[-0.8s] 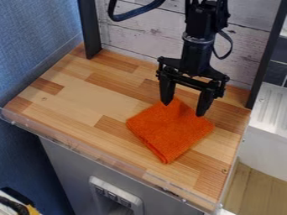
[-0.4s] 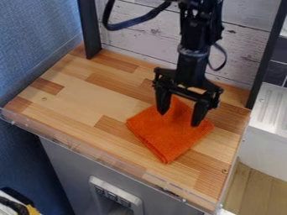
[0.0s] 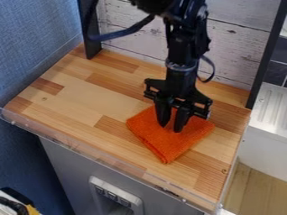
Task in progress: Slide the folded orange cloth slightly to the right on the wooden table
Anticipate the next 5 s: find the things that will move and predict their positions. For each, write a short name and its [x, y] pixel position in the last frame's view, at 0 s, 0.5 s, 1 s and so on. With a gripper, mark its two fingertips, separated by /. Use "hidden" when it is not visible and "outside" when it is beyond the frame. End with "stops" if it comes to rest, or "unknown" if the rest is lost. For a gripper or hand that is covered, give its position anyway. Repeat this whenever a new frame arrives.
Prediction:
folded orange cloth: [170, 129] [170, 129] [172, 129] [179, 130] stops
black robot gripper: [163, 126]/[177, 132] [166, 134]/[175, 137] [172, 139]/[177, 141] [180, 141]/[186, 142] [163, 123]/[173, 126] [139, 101]/[156, 106] [115, 79]/[138, 86] [99, 67]/[124, 74] [88, 66]/[113, 73] [83, 62]/[108, 70] [87, 59]/[112, 66]

